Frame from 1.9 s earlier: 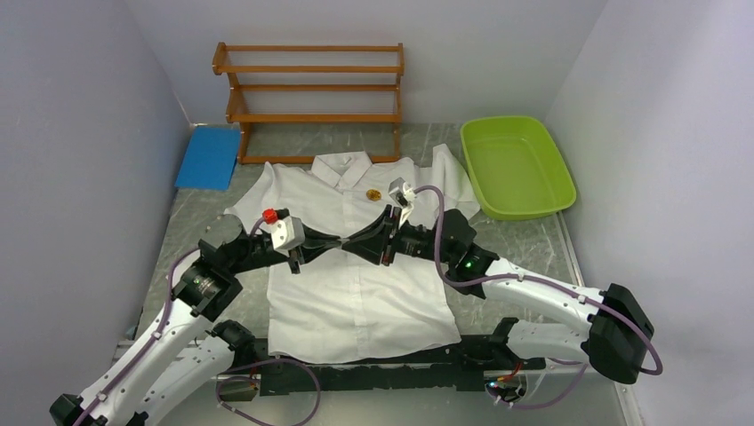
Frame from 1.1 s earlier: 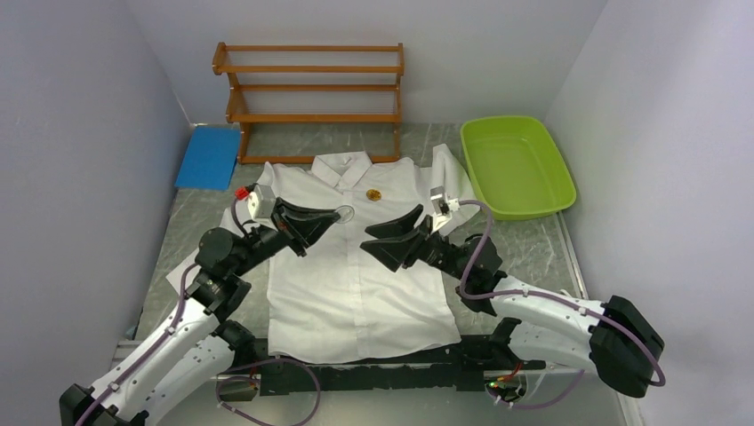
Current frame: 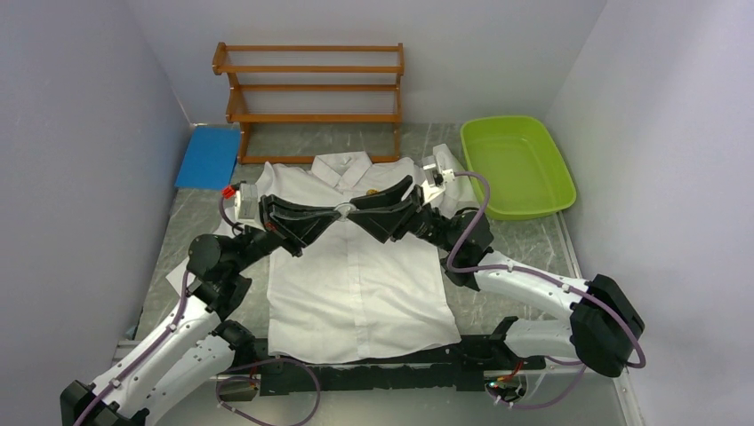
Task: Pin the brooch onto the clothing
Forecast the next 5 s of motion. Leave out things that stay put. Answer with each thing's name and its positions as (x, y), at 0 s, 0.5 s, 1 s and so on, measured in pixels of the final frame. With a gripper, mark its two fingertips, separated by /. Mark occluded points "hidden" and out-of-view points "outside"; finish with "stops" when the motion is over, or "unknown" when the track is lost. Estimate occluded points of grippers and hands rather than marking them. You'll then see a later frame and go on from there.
round grey-backed brooch: (345, 209) (350, 224) (355, 239) (357, 243) (359, 247) (357, 242) (355, 232) (352, 227) (351, 225) (350, 227) (345, 221)
robot's left gripper: (339, 210)/(339, 210) (336, 206)/(346, 228) (344, 231)/(350, 254) (352, 246)/(352, 259) (356, 252)/(356, 254) (353, 245)/(353, 245) (352, 234)/(352, 234) (351, 233)/(352, 233) (349, 229)/(349, 229) (349, 233)/(349, 233) (339, 219)/(339, 219)
robot's right gripper: (348, 212)/(350, 200) (345, 216)/(345, 216) (361, 236)/(361, 236) (363, 250)/(363, 250) (363, 250)/(363, 249) (368, 255)/(370, 232) (362, 240)/(361, 223) (355, 228)/(354, 224) (348, 228)/(351, 218) (371, 246)/(382, 215) (367, 220)/(383, 211)

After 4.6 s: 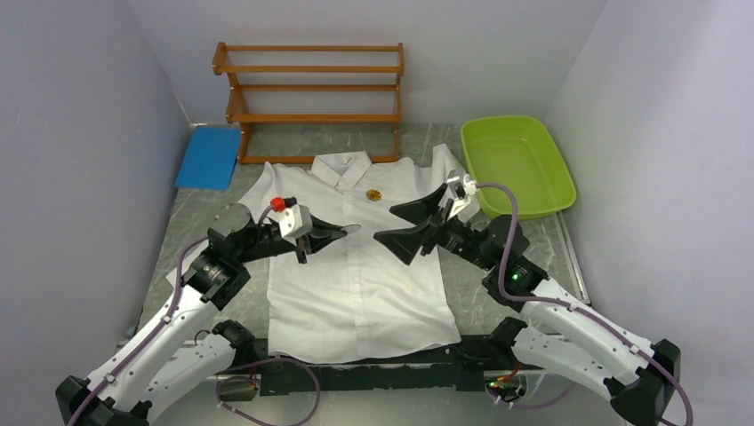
round grey-backed brooch: (350, 228) (343, 218) (338, 215) (334, 212) (331, 211) (331, 211) (330, 211) (329, 211) (329, 211) (331, 214) (338, 216)
robot's left gripper: (346, 231)/(347, 231) (336, 217)/(336, 218) (327, 204)/(327, 204) (326, 207)/(326, 207) (325, 208)/(325, 209) (324, 209)/(324, 209) (323, 210)/(323, 210) (324, 210)/(324, 211) (324, 211)/(324, 211) (325, 213)/(325, 213) (325, 204)/(330, 237)
robot's right gripper: (375, 232)/(390, 208) (360, 219)/(375, 215) (343, 212)/(350, 215) (335, 205)/(337, 207) (333, 203)/(338, 206) (336, 209)/(341, 212) (332, 210)/(333, 211) (328, 212)/(330, 213) (329, 210)/(331, 213) (332, 210)/(333, 211) (339, 212)/(339, 212)

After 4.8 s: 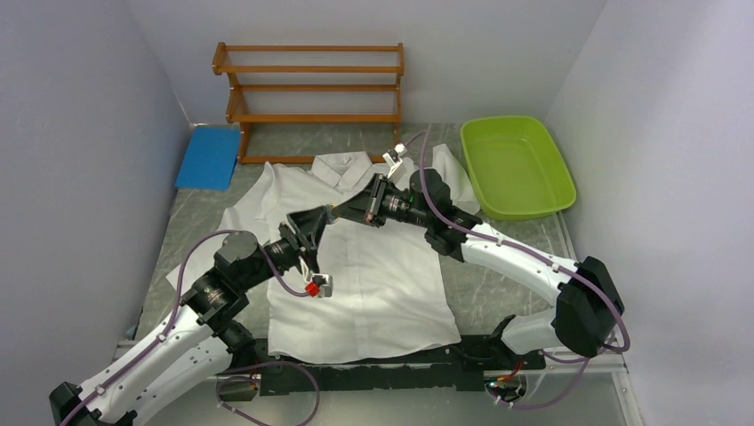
round grey-backed brooch: (332, 214) (361, 217) (403, 218) (418, 222) (415, 225) (412, 222) (406, 214) (393, 212) (381, 214) (373, 214) (373, 219)
robot's left gripper: (325, 208)/(326, 220) (333, 221)/(348, 258) (331, 241)/(361, 246) (345, 253)/(364, 253) (347, 257)/(353, 257) (350, 272)/(350, 272) (329, 287)/(345, 289) (332, 263)/(358, 262) (324, 267)/(349, 264) (320, 274)/(345, 272) (317, 279)/(342, 276)
robot's right gripper: (334, 210)/(334, 211) (386, 202)/(387, 202) (423, 213)/(424, 212) (420, 221)/(420, 221) (419, 222)/(420, 222) (418, 219)/(419, 219) (412, 215)/(412, 215) (393, 206)/(393, 206) (380, 209)/(381, 209) (371, 212)/(372, 212) (366, 219)/(367, 219)

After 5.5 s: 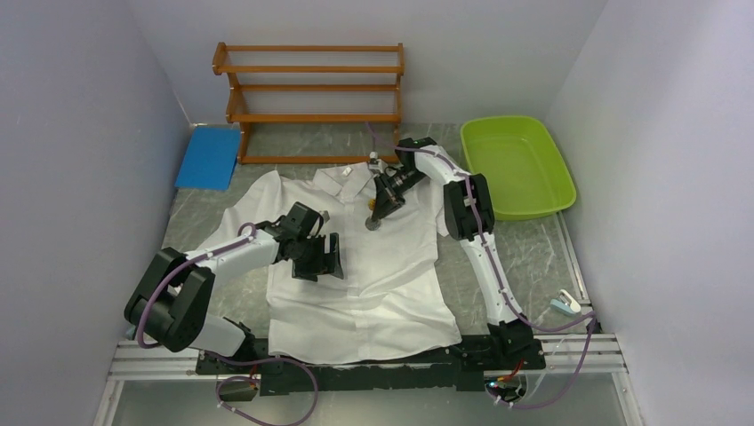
round grey-backed brooch: (372, 224) (387, 224) (394, 222) (381, 224) (372, 225) (370, 222) (369, 221) (366, 216) stops
robot's left gripper: (317, 279)/(342, 276) (317, 278)/(342, 276) (317, 270)/(341, 269) (358, 224)/(369, 224) (365, 227)/(373, 225) (369, 229)/(370, 229) (370, 226)/(371, 226) (366, 223)/(366, 223) stops
robot's right gripper: (374, 220)/(374, 220) (386, 222)/(386, 222) (397, 216)/(397, 216) (380, 218)/(381, 218) (372, 219)/(372, 219) (371, 218)/(371, 218) (369, 217)/(369, 217) (373, 218)/(378, 214) (371, 201)/(375, 201) (370, 204)/(374, 203) (365, 209)/(366, 209)

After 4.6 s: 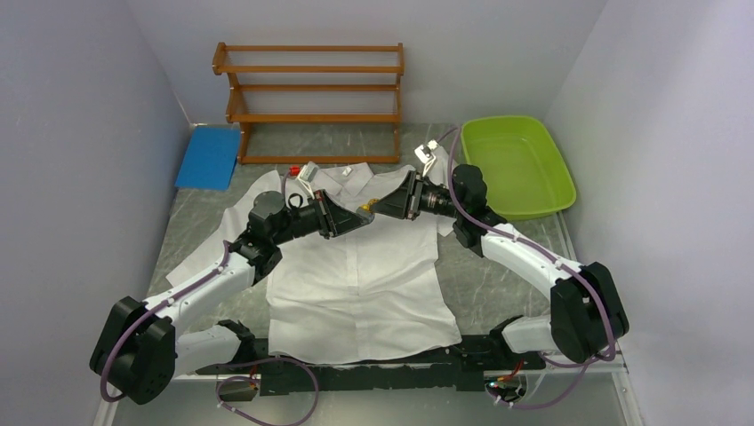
round grey-backed brooch: (365, 214) (364, 214) (365, 214) (371, 216) (371, 219) (366, 222) (372, 223) (390, 220) (396, 217) (389, 214) (383, 219)
robot's left gripper: (367, 220)/(367, 220) (366, 220)/(366, 220) (359, 225)/(369, 224) (339, 241)/(356, 239) (325, 255)/(345, 251) (324, 258)/(344, 254) (321, 264)/(341, 259) (318, 266)/(338, 261) (315, 268)/(335, 263) (321, 258)/(340, 255) (321, 255)/(340, 252)
robot's right gripper: (370, 207)/(373, 206) (365, 209)/(366, 209) (369, 210)/(369, 210) (377, 202)/(377, 202) (370, 218)/(370, 218) (362, 219)/(363, 219) (372, 220)/(372, 220) (393, 218)/(393, 218) (405, 206)/(405, 206) (386, 203)/(387, 203) (386, 212)/(386, 213)

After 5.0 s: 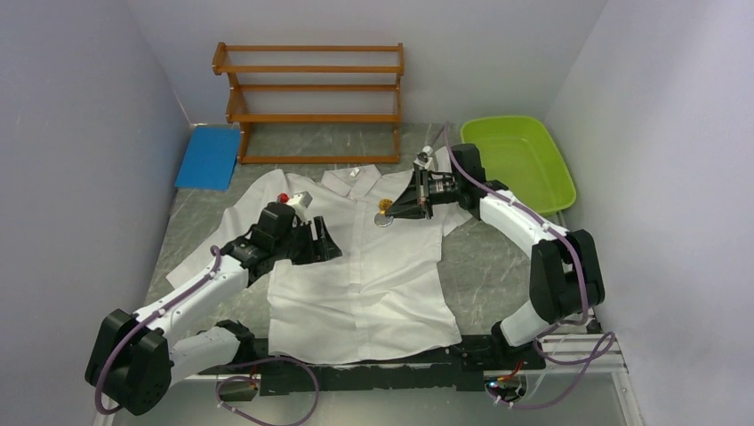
round grey-backed brooch: (383, 219) (387, 212) (390, 207) (391, 218) (406, 268) (408, 269) (393, 243) (377, 227) (383, 205) (399, 194) (397, 200)
robot's left gripper: (321, 255)/(340, 252) (320, 255)/(339, 253) (320, 254)/(339, 253) (319, 250)/(339, 248) (322, 244)/(340, 243) (323, 243)/(341, 244) (334, 240)/(350, 240) (354, 235)/(365, 232) (340, 236)/(356, 233) (348, 217)/(366, 216) (357, 211)/(361, 211)
robot's right gripper: (386, 213)/(386, 213) (390, 198)/(390, 198) (392, 200)/(392, 200) (384, 179)/(384, 179) (413, 270)/(413, 271) (414, 270)/(414, 271) (396, 234)/(396, 235) (379, 220)/(379, 220) (384, 198)/(385, 198) (402, 189)/(402, 189) (399, 195)/(400, 195)

